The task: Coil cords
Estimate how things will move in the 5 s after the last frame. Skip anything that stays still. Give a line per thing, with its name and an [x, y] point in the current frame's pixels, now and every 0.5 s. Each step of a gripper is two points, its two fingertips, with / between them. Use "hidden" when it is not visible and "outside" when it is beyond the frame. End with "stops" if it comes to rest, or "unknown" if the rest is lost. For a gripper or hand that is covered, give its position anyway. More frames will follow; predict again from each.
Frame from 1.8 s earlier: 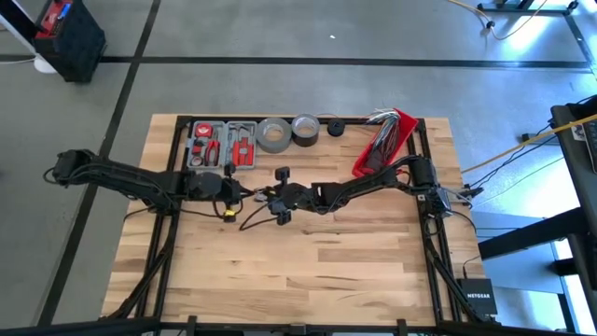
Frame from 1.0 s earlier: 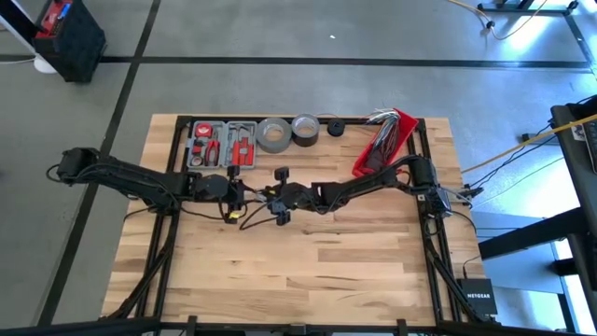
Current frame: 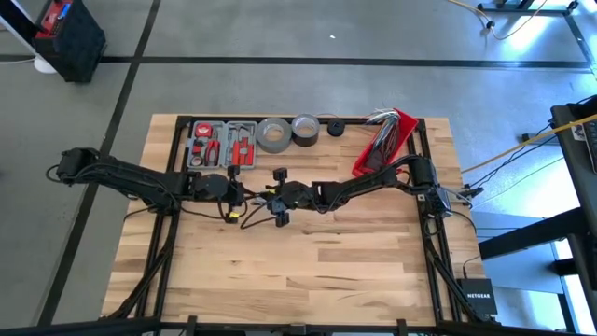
grey cord spool: [259, 199] [261, 199] [263, 200] [263, 199] [263, 198] [263, 197] [263, 190] [263, 183] [255, 184] [248, 181] [245, 173]
thin white cord: [259, 199] [261, 199] [263, 200] [263, 199] [264, 198] [264, 195] [264, 188] [265, 181] [258, 182] [251, 180] [248, 176]
robot's left gripper: [256, 193]/[256, 195] [256, 194]/[256, 194] [255, 194]/[255, 194] [257, 193]/[257, 193] [257, 193]/[257, 193] [257, 193]/[257, 193] [257, 190]/[257, 190] [256, 179]/[256, 179] [246, 179]/[246, 179] [242, 179]/[242, 179] [237, 168]/[237, 168]
robot's right gripper: [260, 196]/[260, 196] [260, 195]/[261, 191] [268, 196]/[269, 186] [269, 203]/[269, 194] [273, 204]/[274, 195] [275, 201]/[276, 194] [272, 197]/[272, 197] [274, 208]/[274, 208] [282, 195]/[282, 194] [291, 169]/[291, 168] [259, 213]/[259, 213]

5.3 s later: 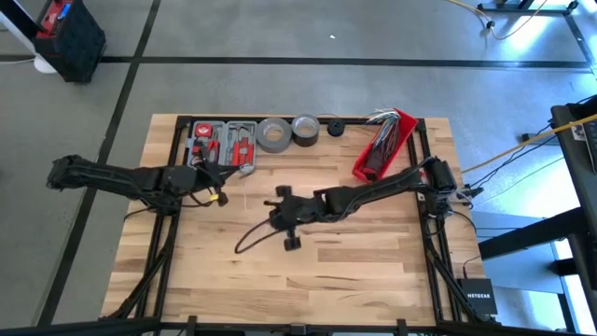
grey cord spool: [246, 170] [244, 178] [245, 182] [245, 184] [246, 184] [247, 183] [248, 183] [247, 184] [246, 178] stops
thin white cord: [247, 177] [267, 168] [263, 178] [260, 186] [259, 187] [255, 189] [252, 192] [251, 182] [249, 190] [263, 203] [285, 211]
robot's left gripper: [238, 166]/[238, 167] [236, 175]/[236, 175] [237, 179]/[237, 179] [238, 180]/[238, 180] [239, 181]/[239, 181] [239, 181]/[239, 181] [240, 179]/[240, 179] [239, 182]/[239, 182] [237, 172]/[237, 172] stops
robot's right gripper: [266, 222]/[266, 221] [305, 171]/[308, 167] [280, 193]/[283, 182] [262, 197]/[264, 186] [262, 188]/[264, 180] [255, 189]/[255, 189] [267, 206]/[267, 206] [290, 167]/[290, 166] [257, 214]/[257, 214] [287, 198]/[287, 197] [297, 185]/[300, 179]

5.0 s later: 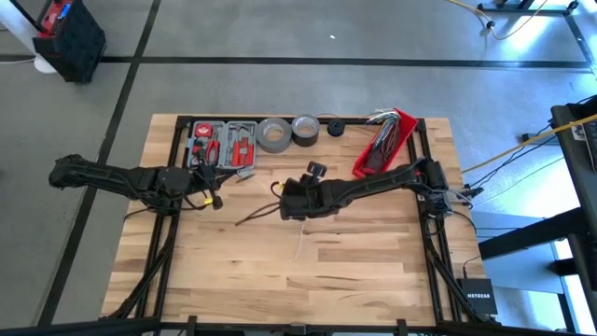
grey cord spool: [245, 174] [247, 186] [248, 192] [248, 188] [249, 183] [247, 178] [246, 174] [245, 174] [244, 174] [242, 168] [242, 168]
thin white cord: [285, 211] [294, 220] [298, 225] [294, 223] [290, 221] [289, 221] [285, 219] [285, 217] [285, 215] [279, 222] [287, 212]
robot's left gripper: [236, 171]/[236, 171] [240, 189]/[240, 189] [240, 189]/[240, 190] [240, 189]/[240, 190] [240, 179]/[240, 179] [237, 171]/[237, 171] [235, 167]/[235, 167] [236, 168]/[236, 168] [236, 171]/[236, 171] [233, 165]/[233, 165] [233, 165]/[233, 165]
robot's right gripper: [297, 185]/[300, 179] [267, 195]/[270, 185] [257, 198]/[259, 189] [265, 186]/[265, 184] [249, 217]/[249, 217] [250, 216]/[250, 216] [248, 225]/[248, 225] [256, 218]/[256, 218] [273, 181]/[273, 181] [252, 245]/[252, 245] [281, 200]/[281, 200]

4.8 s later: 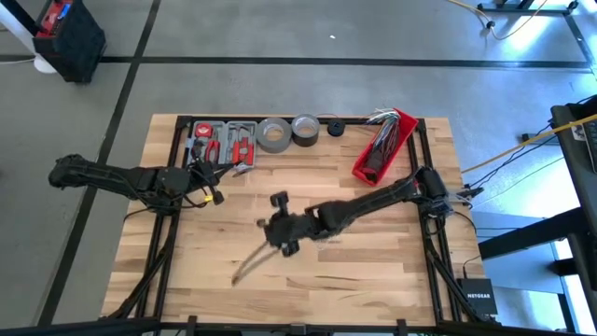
grey cord spool: [242, 168] [243, 168] [243, 168] [243, 168] [243, 169] [244, 173] [246, 182] [246, 185] [247, 186] [249, 181] [249, 180]
thin white cord: [285, 219] [291, 201] [284, 206] [276, 221] [266, 219] stops
robot's left gripper: [233, 165]/[233, 165] [233, 165]/[233, 165] [233, 165]/[233, 165] [232, 165]/[233, 165] [232, 165]/[232, 166] [235, 169]/[235, 170] [238, 178]/[238, 178] stops
robot's right gripper: [265, 223]/[265, 223] [293, 165]/[293, 165] [257, 199]/[257, 199] [249, 267]/[249, 266] [266, 212]/[267, 205] [261, 193]/[263, 183] [252, 191]/[255, 182] [257, 187]/[257, 186] [251, 197]/[251, 196] [245, 204]/[245, 204] [260, 197]/[262, 191]

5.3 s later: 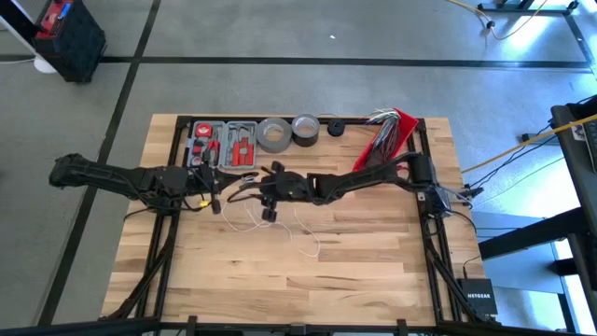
grey cord spool: [249, 180] [249, 182] [249, 183] [249, 182] [249, 180] [248, 178] [244, 180] [245, 174] [245, 170] [240, 165] [238, 160]
thin white cord: [266, 222] [266, 222] [266, 222] [267, 221] [267, 221] [267, 220] [268, 218] [269, 217] [269, 212] stops
robot's left gripper: [240, 177]/[240, 177] [240, 178]/[240, 178] [240, 178]/[240, 178] [240, 178]/[240, 178] [240, 177]/[240, 177] [240, 174]/[240, 174] [233, 176]/[233, 177] [238, 171]/[238, 172] [234, 168]/[234, 168] [230, 162]/[230, 162] [229, 155]/[229, 155]
robot's right gripper: [250, 196]/[252, 188] [246, 199]/[247, 191] [247, 196]/[247, 192] [264, 182]/[264, 182] [251, 199]/[251, 199] [247, 205]/[247, 205] [277, 179]/[277, 178] [243, 223]/[243, 223] [283, 193]/[283, 193] [273, 185]/[273, 184] [267, 239]/[267, 239]

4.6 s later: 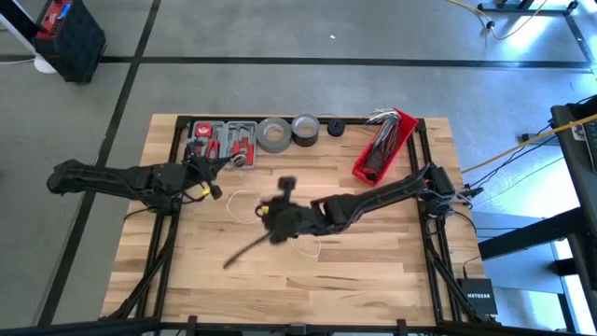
grey cord spool: [240, 161] [238, 160] [243, 172] [243, 169] [243, 174] [244, 176] [244, 175] [249, 177] [253, 186] [253, 187] [253, 177]
thin white cord: [270, 209] [270, 211] [272, 200] [271, 206] [273, 209] [278, 213] [282, 215] [284, 217] [286, 217] [286, 217] [285, 209]
robot's left gripper: [229, 159]/[229, 159] [229, 157]/[230, 157] [233, 169]/[233, 169] [232, 160]/[233, 160] [234, 172]/[234, 172] [235, 173]/[235, 173] [235, 171]/[235, 171] [240, 174]/[240, 174] [243, 182]/[243, 182] [243, 183]/[243, 183] [242, 175]/[242, 175]
robot's right gripper: [262, 199]/[262, 199] [275, 222]/[275, 222] [290, 172]/[290, 171] [257, 232]/[257, 232] [294, 183]/[294, 182] [301, 177]/[303, 173] [292, 187]/[295, 179] [272, 188]/[274, 179] [265, 189]/[267, 180] [268, 183]/[269, 182] [251, 204]/[251, 203]

